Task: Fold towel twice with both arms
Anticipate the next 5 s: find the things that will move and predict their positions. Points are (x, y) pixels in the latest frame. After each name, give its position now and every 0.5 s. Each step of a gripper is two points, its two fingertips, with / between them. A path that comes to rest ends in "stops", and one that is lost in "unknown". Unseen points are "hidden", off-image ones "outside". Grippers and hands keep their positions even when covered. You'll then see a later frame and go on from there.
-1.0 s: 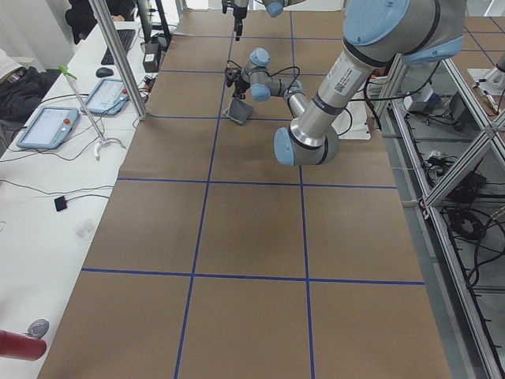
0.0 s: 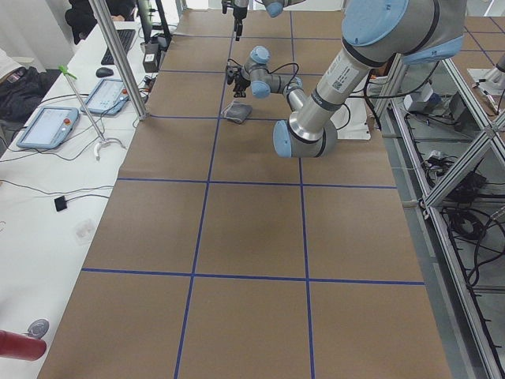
robot's left gripper: (236, 96)/(235, 91) (234, 98)/(234, 83) (231, 109)/(235, 96) (221, 142)/(231, 129) (207, 184)/(222, 168) (223, 245)/(234, 223) (232, 272)/(240, 245) (239, 276)/(246, 248) (244, 282)/(250, 254) (249, 286)/(254, 258) (251, 287)/(256, 259)
robot's right gripper: (239, 43)/(237, 34) (238, 40)/(237, 31) (243, 25)/(240, 17) (257, 11)/(254, 3) (265, 10)/(264, 2) stops

